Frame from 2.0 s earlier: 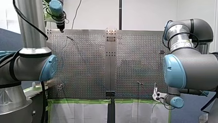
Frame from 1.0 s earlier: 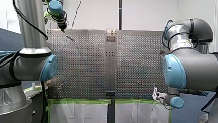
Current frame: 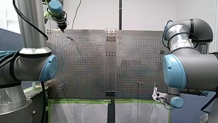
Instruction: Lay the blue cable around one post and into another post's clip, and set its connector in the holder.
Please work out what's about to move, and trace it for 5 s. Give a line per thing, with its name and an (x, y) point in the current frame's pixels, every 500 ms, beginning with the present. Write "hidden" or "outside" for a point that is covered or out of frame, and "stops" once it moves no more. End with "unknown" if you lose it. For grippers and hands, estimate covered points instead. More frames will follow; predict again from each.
robot's left gripper: (64, 28) (64, 28) (64, 28) (64, 28) (64, 28) (64, 28) (69, 30) (78, 40) (82, 52) (87, 62) (98, 68)

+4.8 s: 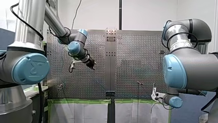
robot's left gripper: (94, 66) (105, 72) (117, 72) (128, 72) (141, 72) (144, 76) (134, 88) (132, 89) (134, 94) (134, 95) (133, 94)

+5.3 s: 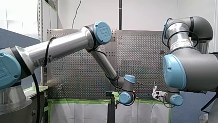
robot's left gripper: (134, 96) (133, 93) (130, 93) (131, 93) (137, 92) (138, 93) (140, 86) (137, 86) (135, 85) stops
robot's right gripper: (159, 95) (159, 94) (159, 94) (160, 95) (163, 94) (166, 93) (167, 91) (166, 89) (165, 88) (165, 87) (165, 85)

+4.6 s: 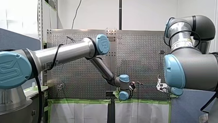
robot's left gripper: (134, 85) (133, 85) (130, 85) (130, 86) (129, 87) (128, 87) (127, 86) (126, 86) (128, 87) (129, 87) (129, 89)

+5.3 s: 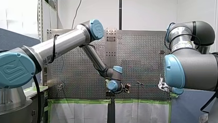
robot's left gripper: (128, 89) (131, 88) (133, 87) (133, 87) (133, 87) (133, 87) (133, 87) (132, 87) (128, 84) (123, 76) (118, 69)

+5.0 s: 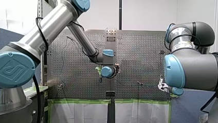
robot's left gripper: (118, 69) (112, 63) (104, 57) (98, 51) (91, 49) (81, 48) (70, 57) (64, 54) (67, 49) (66, 46) (67, 47)

